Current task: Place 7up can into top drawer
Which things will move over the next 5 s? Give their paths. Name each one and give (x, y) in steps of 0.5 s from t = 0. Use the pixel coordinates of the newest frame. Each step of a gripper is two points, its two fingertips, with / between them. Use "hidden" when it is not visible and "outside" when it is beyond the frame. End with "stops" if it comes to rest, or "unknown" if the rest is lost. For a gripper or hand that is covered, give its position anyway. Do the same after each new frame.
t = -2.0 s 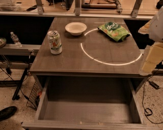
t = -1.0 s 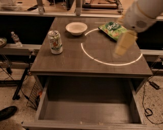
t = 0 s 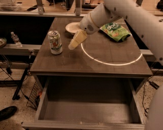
7up soda can: (55, 43) (55, 43) (55, 43) (54, 43) (52, 45) (68, 45) (83, 46) (107, 51) (116, 54) (119, 68) (121, 76)
robot gripper: (71, 48)/(76, 26) (61, 51)/(67, 31) (53, 52)/(60, 33) (47, 48)/(53, 34) (46, 44)/(50, 37) (63, 45)/(67, 37) (80, 46)/(83, 37) (103, 52)/(107, 40) (113, 55)/(118, 43) (116, 70)/(121, 57) (119, 79)/(123, 66)

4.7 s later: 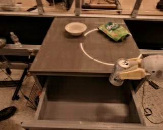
7up soda can: (120, 72) (122, 78) (124, 83) (123, 88) (115, 95) (111, 96) (108, 98) (106, 99) (105, 98) (104, 98) (103, 98)
robot gripper: (117, 75)/(121, 62) (120, 81)/(124, 67) (123, 87)/(127, 72) (122, 94)/(126, 78) (114, 101)/(117, 86) (109, 102)/(113, 88) (105, 103)/(109, 90) (102, 104)/(106, 91) (101, 106)/(107, 88) (101, 109)/(108, 84) (105, 107)/(112, 84)

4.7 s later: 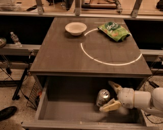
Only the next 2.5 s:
robot gripper: (100, 109)/(109, 82) (107, 106)/(114, 85) (114, 102)/(118, 87) (122, 97)/(124, 91) (129, 84)/(129, 82) (132, 73)/(133, 71)

